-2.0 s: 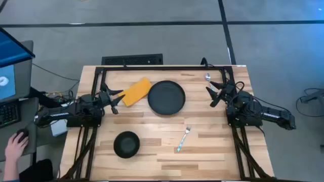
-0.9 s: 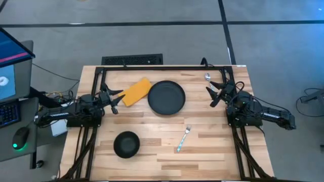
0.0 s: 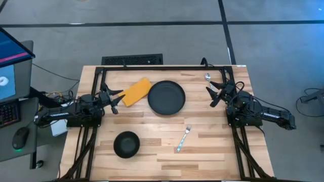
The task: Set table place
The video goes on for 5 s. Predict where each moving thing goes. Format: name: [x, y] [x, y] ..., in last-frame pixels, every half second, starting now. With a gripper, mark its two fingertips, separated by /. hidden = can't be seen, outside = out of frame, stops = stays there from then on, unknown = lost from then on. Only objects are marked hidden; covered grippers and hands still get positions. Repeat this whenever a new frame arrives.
black bowl: [127, 145] [127, 145] [127, 145] [127, 145] [127, 145] [127, 145] [127, 145] [127, 145] [127, 145] [127, 145] [135, 138]
robot's left gripper: [124, 91]/[125, 95] [124, 91]/[125, 95] [124, 91]/[125, 95] [124, 93]/[126, 96] [127, 97]/[127, 100] [129, 107]/[129, 111] [134, 124]/[133, 128] [134, 130]/[132, 134] [132, 133]/[131, 136] [132, 135]/[132, 135] [136, 130]/[136, 130]

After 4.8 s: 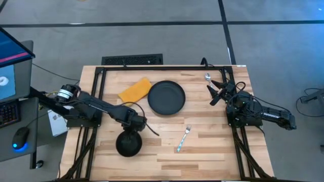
black bowl: [129, 144] [145, 129] [161, 95] [166, 92] stops
robot's left gripper: [133, 133]/[133, 133] [149, 117]/[149, 117] [161, 84]/[161, 84] [166, 80]/[166, 80] [164, 86]/[164, 86] [162, 86]/[162, 86] [162, 87]/[162, 87] [161, 87]/[161, 88] stops

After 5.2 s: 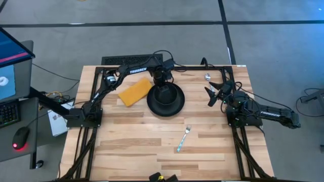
robot's left gripper: [161, 88]/[162, 90] [158, 83]/[159, 86] [168, 69]/[169, 73] [172, 67]/[173, 72] [156, 84]/[157, 89] [148, 91]/[149, 95] [148, 92]/[149, 97] [148, 91]/[149, 96] [148, 93]/[148, 98] [146, 96]/[147, 100] [146, 97]/[146, 101]
robot's right gripper: [205, 87]/[210, 82] [205, 87]/[210, 82] [205, 87]/[210, 82] [205, 87]/[209, 82] [202, 94]/[205, 88] [203, 94]/[204, 90] [201, 104]/[200, 99] [189, 112]/[191, 107] [179, 127]/[185, 126] [180, 138]/[186, 139] [178, 141]/[185, 142]

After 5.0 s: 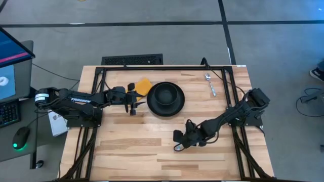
fork with blue handle: [184, 139] [184, 139] [184, 139] [184, 139] [184, 139] [184, 140] [184, 140] [184, 139] [189, 132] [194, 113] [193, 95]
robot's right gripper: [178, 141]/[185, 142] [175, 143]/[183, 145] [179, 140]/[186, 142] [179, 141]/[187, 142] [182, 141]/[186, 141] [185, 142]/[187, 142] [184, 142]/[186, 141] [184, 141]/[185, 141] [189, 133]/[191, 133] [195, 109]/[196, 109] [192, 95]/[193, 95]

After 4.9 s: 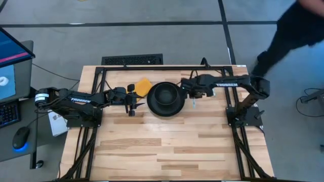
robot's right gripper: [192, 96]/[194, 96] [193, 98]/[195, 98] [192, 98]/[194, 98] [192, 98]/[194, 98] [191, 96]/[195, 96] [200, 87]/[203, 86] [208, 87]/[212, 86] [212, 93]/[215, 92] stops

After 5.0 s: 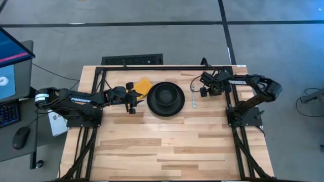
spoon with blue handle: [210, 84] [199, 78] [180, 75] [173, 85] [173, 100] [171, 100] [170, 100] [168, 99] stops
robot's right gripper: [212, 95]/[214, 94] [202, 89]/[204, 89] [185, 89]/[187, 88] [181, 99]/[183, 98] [179, 109]/[181, 108] [176, 107]/[178, 107] [174, 109]/[175, 109] [173, 107]/[175, 107] [173, 107]/[175, 107] stops

